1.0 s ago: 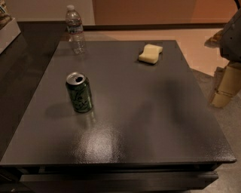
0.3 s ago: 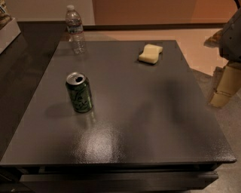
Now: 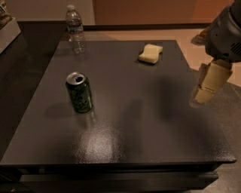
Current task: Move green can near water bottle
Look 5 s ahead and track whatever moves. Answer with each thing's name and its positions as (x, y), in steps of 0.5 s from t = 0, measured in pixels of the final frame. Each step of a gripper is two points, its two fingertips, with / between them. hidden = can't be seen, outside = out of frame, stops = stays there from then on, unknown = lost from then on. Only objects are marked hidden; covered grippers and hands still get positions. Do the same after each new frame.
green can: (80, 92) (80, 92) (80, 92) (80, 92) (80, 92) (80, 92) (80, 92) (80, 89) (82, 78) (92, 63) (96, 52)
robot gripper: (195, 104)/(192, 41) (169, 102)/(169, 42) (143, 104)/(147, 47) (122, 107)/(126, 54) (103, 107)/(107, 56) (88, 109)/(93, 59) (82, 104)/(85, 68) (78, 95)/(80, 73) (80, 83)/(82, 64) (88, 66)/(91, 50) (91, 55)/(94, 40)

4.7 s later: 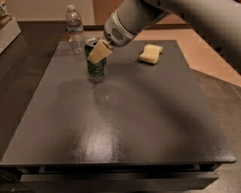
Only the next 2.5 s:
green can: (96, 58) (96, 49) (92, 43) (87, 41) (84, 42) (86, 44)
robot gripper: (91, 61)/(94, 45) (91, 52)/(93, 38) (86, 47)/(89, 33) (82, 44)/(84, 30) (79, 44)/(81, 32) (81, 46)/(83, 33)

